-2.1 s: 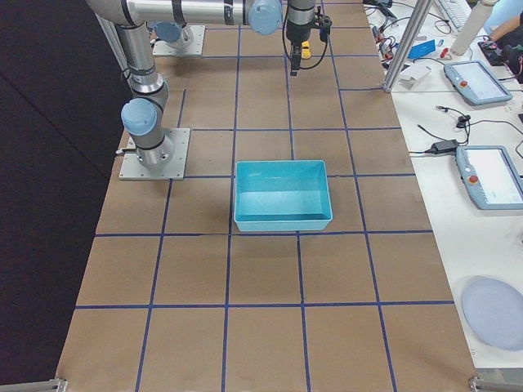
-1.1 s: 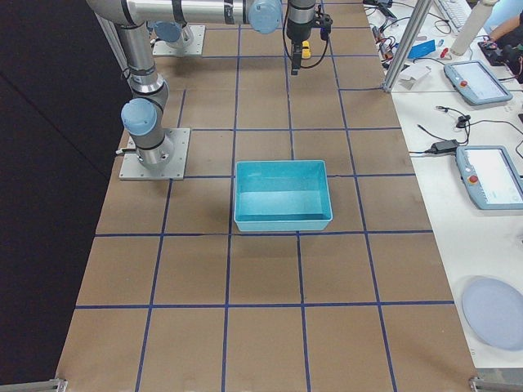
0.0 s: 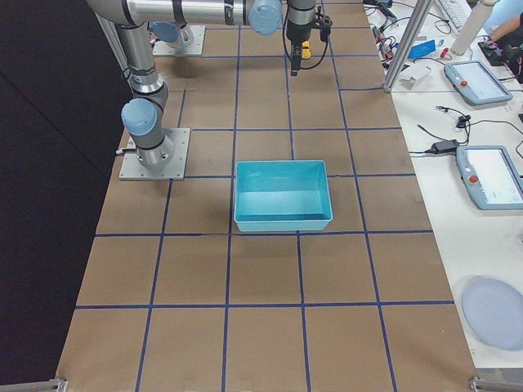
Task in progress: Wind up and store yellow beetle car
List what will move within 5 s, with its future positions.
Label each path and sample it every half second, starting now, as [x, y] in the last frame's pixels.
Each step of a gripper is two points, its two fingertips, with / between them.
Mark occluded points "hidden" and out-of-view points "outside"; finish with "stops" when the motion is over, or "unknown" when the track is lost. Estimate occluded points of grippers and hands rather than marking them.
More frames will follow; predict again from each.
robot's left gripper: [299, 5]/[291, 13] [309, 21]/[295, 26] [319, 32]/[301, 34] [317, 35]/[300, 35] [313, 38]/[297, 38] [312, 42]/[297, 42] [313, 44]/[298, 44] [313, 46]/[299, 46] [312, 45]/[300, 46] [310, 44]/[303, 44] [310, 42]/[303, 42]

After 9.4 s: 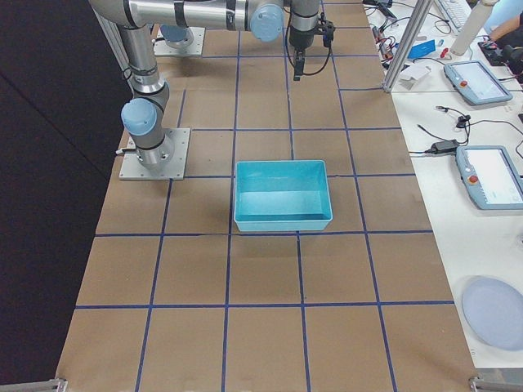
robot's left gripper: [303, 40]/[296, 40] [303, 38]/[296, 38] [302, 37]/[296, 37] [302, 36]/[296, 36] [302, 33]/[295, 33] [302, 31]/[295, 31] [301, 30]/[295, 30] [301, 29]/[294, 29] [301, 29]/[294, 29] [305, 26]/[292, 26] [307, 20]/[291, 21]

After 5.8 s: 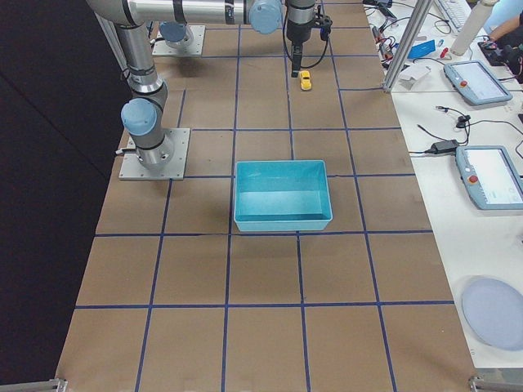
yellow beetle toy car: [305, 80] [310, 108] [314, 133] [318, 152] stops
robot's left gripper: [308, 9]/[292, 13] outside outside outside outside outside outside stops
robot's right gripper: [295, 60]/[295, 76] [291, 60]/[290, 77] [288, 60]/[288, 76] [288, 64]/[294, 81] [292, 74]/[310, 88] [300, 96]/[322, 104] [307, 125]/[329, 127] [311, 141]/[332, 140] [312, 149]/[332, 148] [309, 153]/[327, 152] [316, 151]/[327, 150]

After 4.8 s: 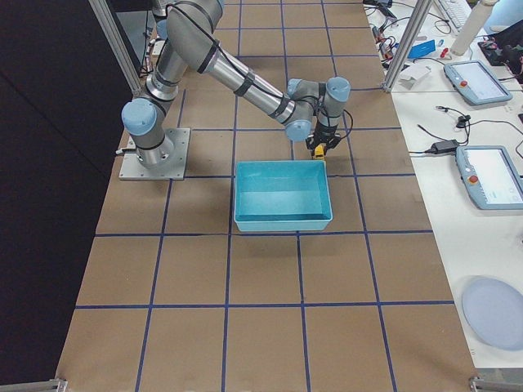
yellow beetle toy car: [320, 156] [319, 151] [318, 146] [304, 162] [286, 184] [282, 192] [282, 195] [282, 197] stops
robot's right gripper: [312, 153]/[324, 153] [324, 141]/[335, 140] [322, 132]/[334, 135] [300, 163]/[307, 173] [288, 183]/[289, 194] [282, 183]/[282, 194] [284, 189]/[284, 199] [287, 186]/[287, 205] [293, 167]/[293, 189] [304, 113]/[304, 135] [304, 60]/[303, 77]

